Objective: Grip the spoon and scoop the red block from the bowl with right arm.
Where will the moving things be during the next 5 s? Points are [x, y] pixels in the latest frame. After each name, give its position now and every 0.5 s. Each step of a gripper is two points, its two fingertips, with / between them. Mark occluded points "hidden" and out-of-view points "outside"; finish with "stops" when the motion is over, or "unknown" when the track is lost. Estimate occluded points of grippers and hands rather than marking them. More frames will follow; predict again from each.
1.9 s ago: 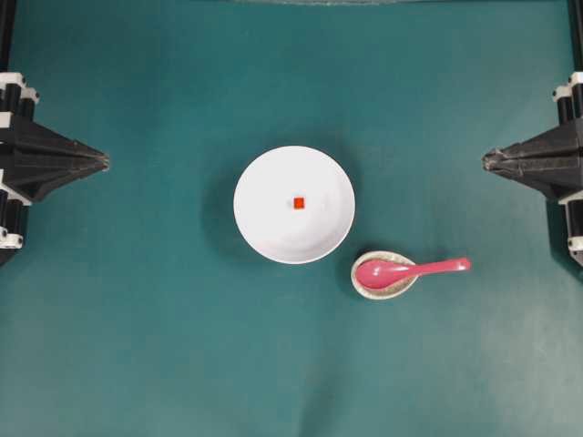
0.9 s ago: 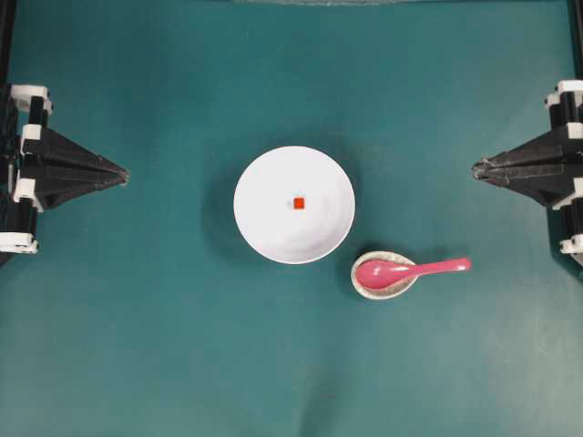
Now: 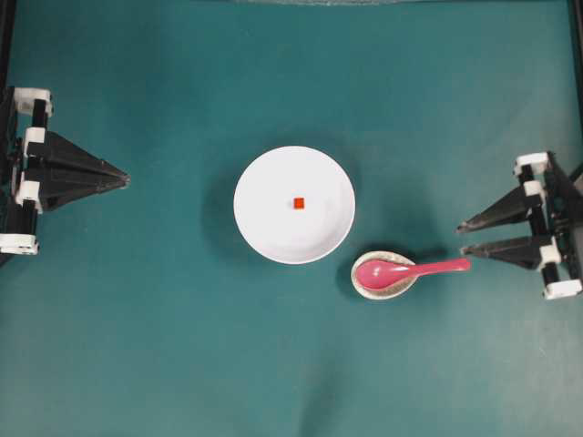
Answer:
pink spoon: [408, 271] [408, 271] [408, 271] [408, 271] [408, 271] [408, 271] [408, 271] [406, 271] [405, 270] [402, 267] [388, 222]
robot's right gripper: [470, 260]/[461, 214] [461, 265]/[455, 223] [458, 274]/[453, 233] [451, 284]/[445, 244] [449, 283]/[444, 243] [450, 283]/[444, 243] [448, 283]/[442, 243] [447, 283]/[441, 244] [445, 280]/[440, 248] [447, 280]/[439, 245] [447, 226]/[444, 189]

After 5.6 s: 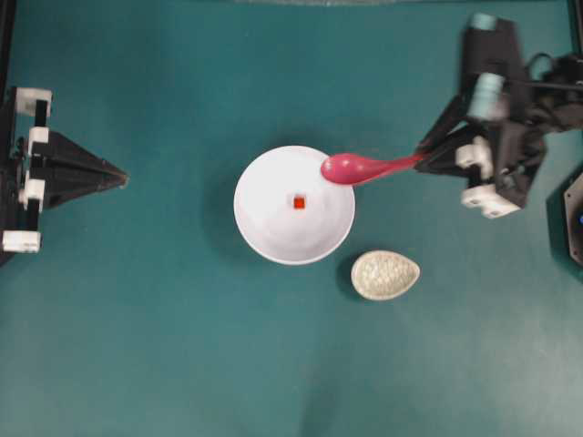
pink spoon: [372, 168] [351, 186] [341, 193] [338, 194] [327, 196] [311, 201] [294, 202] [288, 200] [285, 196] [283, 193] [285, 189]
small red block: [299, 203] [299, 203] [299, 203] [299, 203] [293, 204] [278, 208] [262, 207] [256, 203] [253, 199] [250, 195] [246, 191]
robot's right gripper: [422, 176]/[425, 141] [387, 187]/[390, 154] [369, 190]/[373, 158] [363, 188]/[366, 157] [352, 189]/[354, 158] [337, 197]/[339, 166] [319, 201]/[320, 170] [311, 198]/[313, 166] [306, 196]/[308, 164] [311, 193]/[314, 161] [317, 190]/[320, 158]

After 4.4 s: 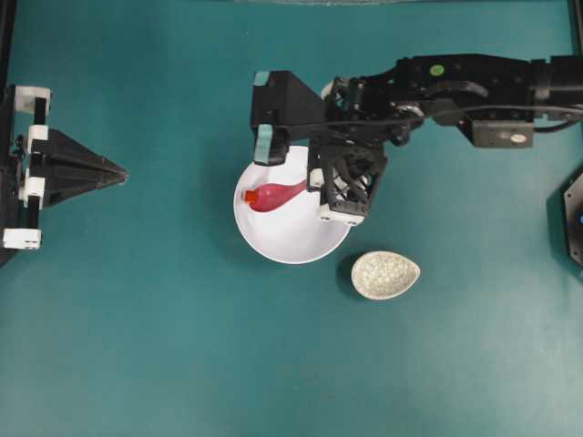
pink spoon: [282, 194] [284, 190] [285, 188] [287, 197] [294, 196] [302, 197] [305, 194] [305, 187] [310, 183] [321, 187] [322, 188]
small red block: [251, 196] [247, 192] [246, 190] [256, 199] [265, 197] [270, 197] [271, 193] [271, 185] [276, 180] [288, 184] [290, 185]
robot's right gripper: [309, 193]/[312, 161] [316, 191]/[319, 159] [317, 191]/[321, 159] [319, 203]/[322, 171] [326, 203]/[329, 171] [341, 207]/[345, 175] [338, 206]/[343, 175] [338, 204]/[343, 173] [352, 195]/[358, 163] [365, 198]/[369, 166] [365, 199]/[369, 166]

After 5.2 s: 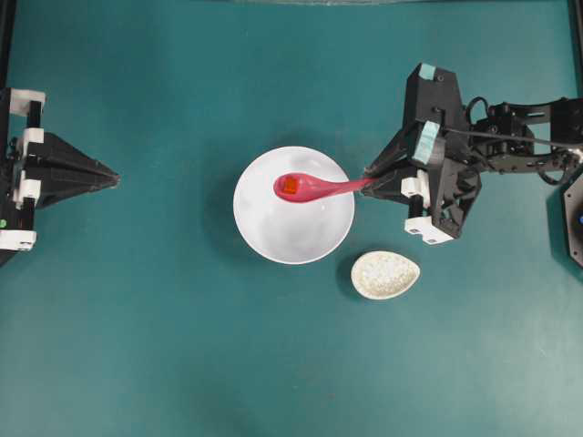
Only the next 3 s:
pink spoon: [322, 188] [326, 190] [326, 185] [328, 178] [330, 177] [333, 178] [335, 178]
small red block: [290, 185] [293, 188] [293, 182] [292, 174] [294, 173] [298, 175] [300, 177]
robot's right gripper: [365, 199]/[370, 166] [368, 200]/[372, 168] [367, 198]/[372, 165] [374, 190]/[378, 155] [375, 189]/[379, 154] stops

